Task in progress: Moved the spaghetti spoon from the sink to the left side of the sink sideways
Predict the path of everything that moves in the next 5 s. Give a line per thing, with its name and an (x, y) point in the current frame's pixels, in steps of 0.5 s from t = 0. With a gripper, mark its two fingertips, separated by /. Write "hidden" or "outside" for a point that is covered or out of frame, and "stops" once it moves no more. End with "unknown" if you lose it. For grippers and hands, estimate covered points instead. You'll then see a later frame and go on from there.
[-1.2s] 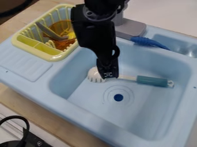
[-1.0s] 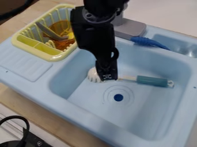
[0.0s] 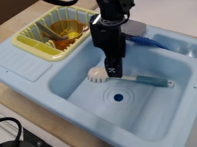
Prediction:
white spaghetti spoon with teal handle: (129, 79) (129, 79) (129, 79) (128, 84) (127, 89) (126, 94) (123, 81) (120, 65) (115, 53) (105, 47) (99, 45)
black robot gripper: (115, 76)/(115, 61) (117, 84)/(118, 68) (121, 92)/(121, 75) (120, 95)/(120, 81) (118, 97)/(119, 87) (117, 99)/(118, 93) (115, 86)/(117, 80) (113, 68)/(115, 63) (108, 55)/(111, 51) (100, 51)/(103, 46) (95, 50)/(98, 44)

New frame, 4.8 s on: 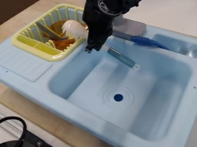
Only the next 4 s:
white spaghetti spoon with teal handle: (99, 44) (97, 46) (95, 49) (93, 51) stops
black robot gripper: (95, 49)/(98, 44) (93, 51)/(98, 43) (91, 53)/(97, 42) (89, 55)/(96, 41) (84, 52)/(91, 39) (82, 50)/(90, 35) (82, 48)/(89, 32) (58, 55)/(66, 36) (37, 53)/(39, 35)

